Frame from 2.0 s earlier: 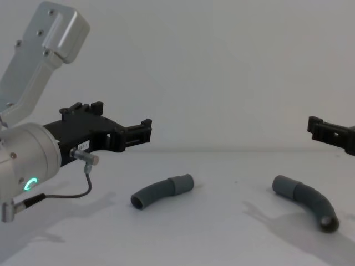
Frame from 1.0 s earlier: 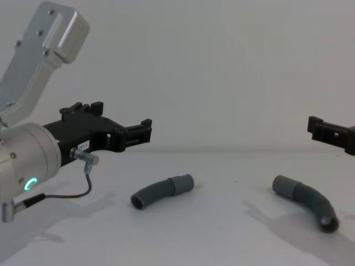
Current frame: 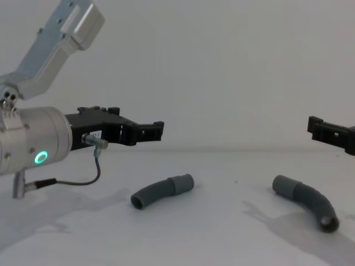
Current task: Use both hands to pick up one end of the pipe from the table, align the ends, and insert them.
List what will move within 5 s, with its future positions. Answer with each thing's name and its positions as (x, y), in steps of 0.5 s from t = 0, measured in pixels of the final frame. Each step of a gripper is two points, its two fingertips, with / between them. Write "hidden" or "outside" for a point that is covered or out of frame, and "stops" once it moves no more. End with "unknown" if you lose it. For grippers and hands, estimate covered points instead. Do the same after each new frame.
gray corrugated hose with white connector: (165, 190) (165, 190) (165, 190) (165, 190) (165, 190) (165, 190) (165, 190) (165, 190) (166, 190) (168, 191) (173, 193)
robot's left gripper: (118, 112)/(160, 128) (134, 126)/(170, 143) (142, 141)/(171, 164) (144, 155)/(172, 179) (153, 162)/(182, 183) (157, 169)/(184, 189) (161, 171)/(189, 190) (166, 174)/(194, 193) (171, 178)/(200, 196) (178, 183)/(205, 198) (186, 188)/(200, 196)

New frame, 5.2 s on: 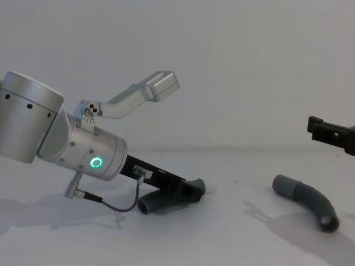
robot's right gripper: (311, 120)/outside (308, 119)/outside (292, 127)/(336, 112) (294, 147)/(335, 133) (295, 163)/(335, 149) (291, 176)/(329, 160) (289, 187)/(327, 172) (287, 193)/(325, 179) (288, 200)/(327, 185) (292, 203)/(326, 190) (303, 200)/(318, 195)

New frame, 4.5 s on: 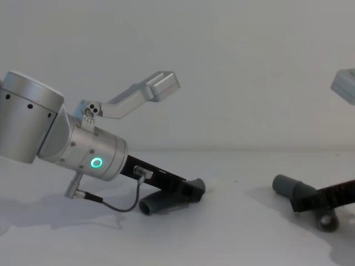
gray corrugated hose with white connector: (176, 195) (176, 195) (176, 195) (176, 195) (178, 170) (183, 146) (191, 128) (199, 124) (203, 129) (207, 132) (210, 135)
gray corrugated hose with socket: (309, 198) (310, 199) (311, 199) (312, 199) (313, 180) (314, 160) (318, 149) (323, 152) (326, 155) stops
robot's left gripper: (188, 190)/(199, 196) (188, 190)/(199, 196) (188, 190)/(199, 196) (188, 189)/(199, 195) (190, 168)/(201, 175) (194, 140)/(205, 148) (208, 122)/(216, 131) (218, 119)/(223, 130) (226, 125)/(228, 136) (228, 131)/(229, 143) (233, 133)/(234, 145)
robot's right gripper: (292, 203)/(326, 190) (303, 200)/(318, 195) (305, 200)/(316, 196) (305, 200)/(316, 196) (306, 188)/(316, 184) (307, 158)/(316, 155) (314, 149)/(321, 144) (324, 157)/(328, 150) (329, 161)/(332, 153) stops

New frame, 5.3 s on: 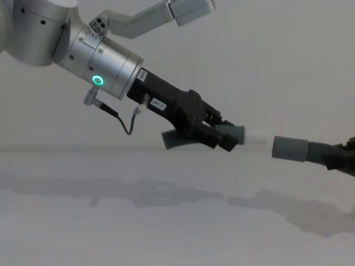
gray corrugated hose with white connector: (212, 136) (212, 136) (212, 137) (208, 138) (206, 136) (207, 135) (205, 139) (203, 142) (206, 143) (213, 145) (217, 151)
gray corrugated hose with socket: (325, 155) (320, 151) (315, 147) (310, 143) (307, 143) (306, 143) (306, 142) (306, 141) (307, 140) (309, 139) (313, 140)
robot's left gripper: (235, 133)/(236, 145) (236, 134)/(237, 145) (235, 134)/(236, 146) (232, 135)/(232, 146) (229, 133)/(229, 144) (231, 131)/(231, 143) (228, 137)/(228, 148) (225, 139)/(225, 151) (226, 137)/(226, 150) (235, 138)/(235, 151) (242, 146)/(241, 159)
robot's right gripper: (324, 159)/(327, 152) (319, 157)/(322, 150) (311, 150)/(315, 144) (306, 146)/(309, 141) (302, 147)/(306, 141) (300, 146)/(303, 141) (298, 143)/(301, 138) (298, 142)/(302, 137) (298, 142)/(302, 137) (299, 141)/(303, 136) (301, 139)/(305, 134)

